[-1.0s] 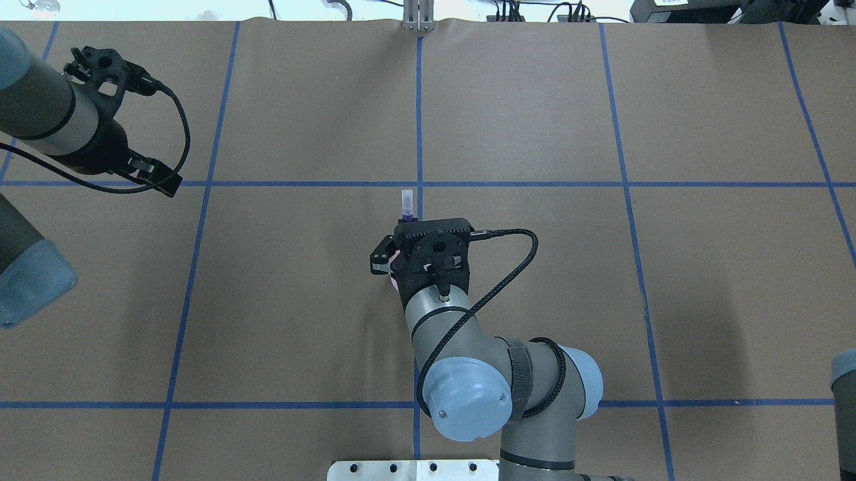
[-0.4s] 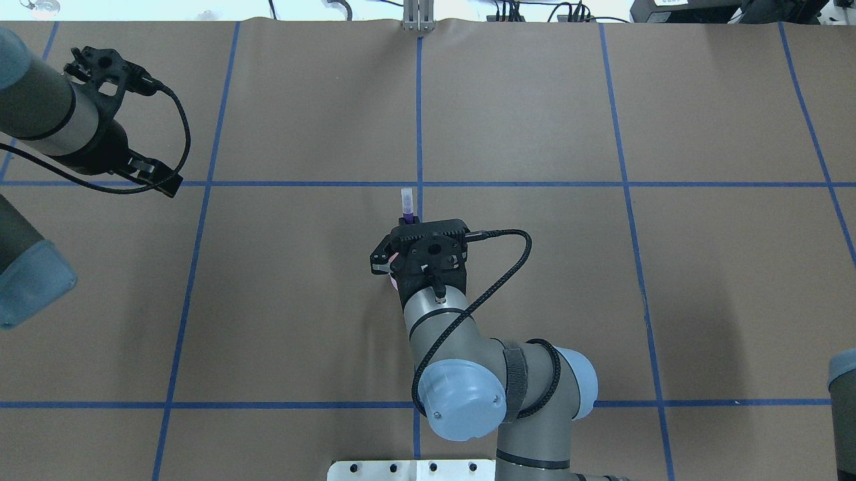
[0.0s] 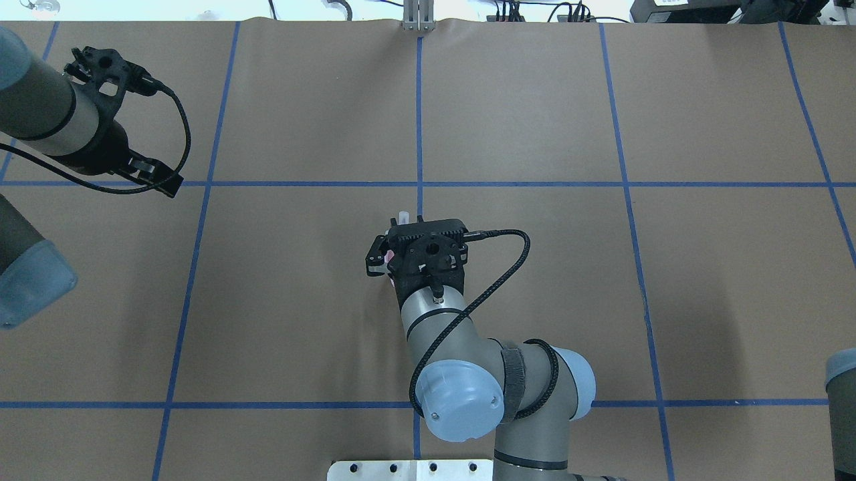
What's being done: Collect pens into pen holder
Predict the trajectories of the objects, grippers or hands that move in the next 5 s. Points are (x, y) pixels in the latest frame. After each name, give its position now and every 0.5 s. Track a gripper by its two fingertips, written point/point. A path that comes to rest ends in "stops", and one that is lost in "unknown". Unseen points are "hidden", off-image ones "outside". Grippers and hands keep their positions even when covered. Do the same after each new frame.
robot's left gripper: (117, 169)/(173, 191) (117, 169)/(173, 191) (114, 173)/(170, 195) (57, 193)/(116, 211) outside outside outside outside outside outside outside
robot's right gripper: (395, 222)/(416, 219) (373, 224)/(431, 217) (395, 175)/(452, 172) (511, 117)/(566, 117) (683, 93)/(737, 81) (842, 110)/outside outside outside stops

